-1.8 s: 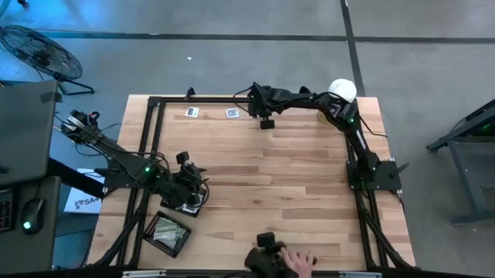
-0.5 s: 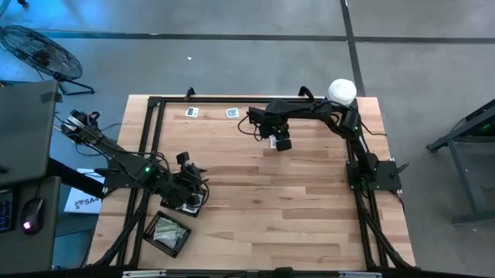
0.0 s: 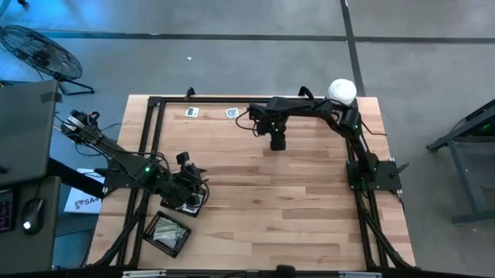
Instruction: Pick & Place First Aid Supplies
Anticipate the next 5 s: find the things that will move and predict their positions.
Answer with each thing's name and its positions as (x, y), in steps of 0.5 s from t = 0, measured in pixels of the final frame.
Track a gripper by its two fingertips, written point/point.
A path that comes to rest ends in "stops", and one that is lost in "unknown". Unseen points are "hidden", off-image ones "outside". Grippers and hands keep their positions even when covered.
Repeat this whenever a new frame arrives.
small white wipe packet: hidden hidden hidden (276, 144) (265, 152) (231, 168) (231, 163) (231, 164) (222, 178) (199, 205) (188, 205)
robot's left gripper: (207, 171)/(208, 179) (207, 171)/(208, 179) (207, 171)/(208, 179) (207, 171)/(209, 178) (220, 171)/(221, 178) (227, 167)/(228, 172) (230, 162)/(231, 167) (228, 162)/(229, 163) (226, 169)/(226, 169) (196, 208)/(196, 208) (187, 202)/(187, 202)
robot's right gripper: (281, 138)/(281, 134) (281, 138)/(281, 134) (282, 139)/(283, 136) (278, 140)/(278, 139) (272, 142)/(272, 142) (252, 152)/(252, 152) (236, 156)/(236, 156) (233, 161)/(233, 161) (233, 177)/(234, 173) (243, 197)/(243, 190) (240, 189)/(241, 182)

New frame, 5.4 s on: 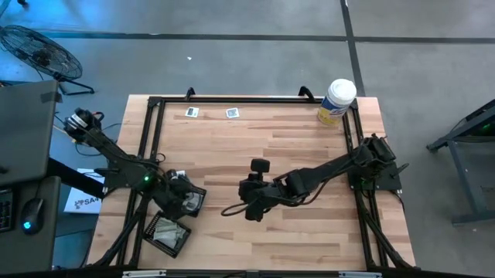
white and blue wipe packet: (192, 112) (192, 112) (192, 112) (192, 112) hidden hidden hidden (229, 152) (227, 161) (230, 165) hidden
robot's left gripper: (188, 196)/(188, 196) (187, 191)/(188, 198) (192, 183)/(194, 192) (200, 151)/(205, 158) (191, 116)/(198, 118) (188, 108)/(196, 109) (194, 118)/(202, 119) (216, 144)/(221, 147) (224, 160)/(229, 167) (229, 161)/(234, 167) (223, 155)/(229, 160)
robot's right gripper: (240, 189)/(241, 183) (239, 184)/(240, 178) (238, 185)/(239, 179) (235, 188)/(235, 181) (238, 201)/(238, 194) (239, 202)/(239, 196) (241, 202)/(241, 195) (241, 202)/(241, 196) (243, 202)/(243, 196) (246, 205)/(246, 199) (246, 205)/(246, 199)

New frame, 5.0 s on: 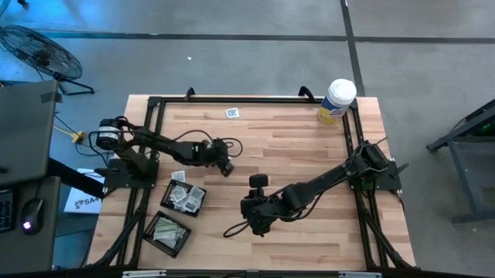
white and blue wipe packet: hidden hidden hidden (226, 160) (225, 160) (213, 171) (200, 185) (189, 193) (183, 199) (185, 200) hidden
robot's left gripper: (223, 155)/(229, 160) (220, 151)/(226, 157) (218, 151)/(224, 156) (222, 155)/(224, 157) (222, 155)/(222, 155) (222, 158)/(222, 158) (195, 178)/(195, 178) (182, 186)/(182, 186) (182, 189)/(182, 189) (184, 187)/(186, 195) (195, 175)/(197, 187)
robot's right gripper: (246, 205)/(246, 199) (246, 205)/(245, 198) (245, 205)/(245, 198) (245, 205)/(245, 199) (245, 205)/(245, 199) (246, 205)/(245, 199) (246, 206)/(246, 199) (244, 203)/(244, 196) (244, 202)/(244, 196) (242, 198)/(242, 191) (236, 196)/(236, 190)

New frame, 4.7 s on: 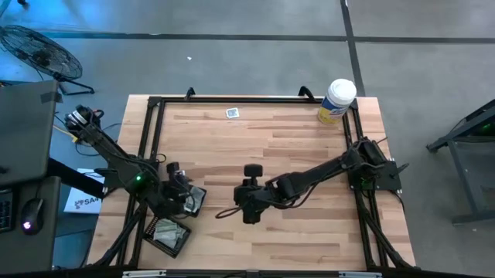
white and blue wipe packet: (232, 113) (232, 113) (232, 113) (232, 113) (232, 113) (232, 113) (233, 118) (234, 135) hidden hidden (229, 148)
robot's left gripper: (192, 182)/(193, 193) (196, 177)/(197, 188) (193, 184)/(193, 195) (208, 170)/(211, 181) (227, 131)/(232, 139) (229, 115)/(235, 121) (227, 116)/(234, 121) (229, 144)/(233, 151) (229, 143)/(233, 148) (224, 148)/(227, 154) (222, 148)/(225, 153)
robot's right gripper: (238, 195)/(238, 189) (236, 196)/(237, 190) (236, 196)/(237, 190) (247, 207)/(247, 201) (249, 223)/(247, 217) stops

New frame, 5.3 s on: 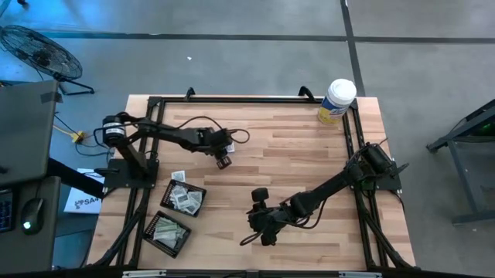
white and blue wipe packet: (229, 147) (221, 158) (198, 186) (187, 202) (189, 202) hidden (191, 201) stops
robot's left gripper: (220, 152)/(222, 155) (221, 157)/(221, 157) (186, 198)/(186, 198) (185, 200)/(185, 200) (188, 196)/(188, 202) (207, 199)/(205, 209) (227, 179)/(226, 181) (220, 153)/(220, 153) (210, 147)/(210, 148) (193, 149)/(193, 149) (197, 152)/(197, 152)
robot's right gripper: (248, 221)/(247, 214) (248, 220)/(247, 214) (247, 217)/(247, 211) (243, 211)/(242, 204) (242, 211)/(241, 205) (240, 209)/(238, 203) (263, 183)/(263, 181) (299, 166)/(299, 166) (307, 170)/(307, 170) (308, 174)/(308, 174) (310, 173)/(310, 173)

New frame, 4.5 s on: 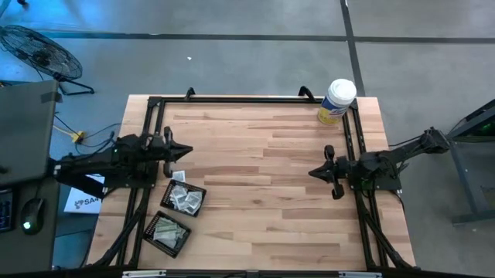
robot's left gripper: (193, 149)/(193, 149) (197, 152)/(197, 152) (197, 158)/(197, 159) (195, 154)/(195, 155) (196, 155)/(196, 156) (195, 153)/(195, 154) (196, 149)/(196, 149) (200, 149)/(200, 149) (187, 161)/(188, 162) (187, 154)/(193, 159) (178, 171)/(184, 175)

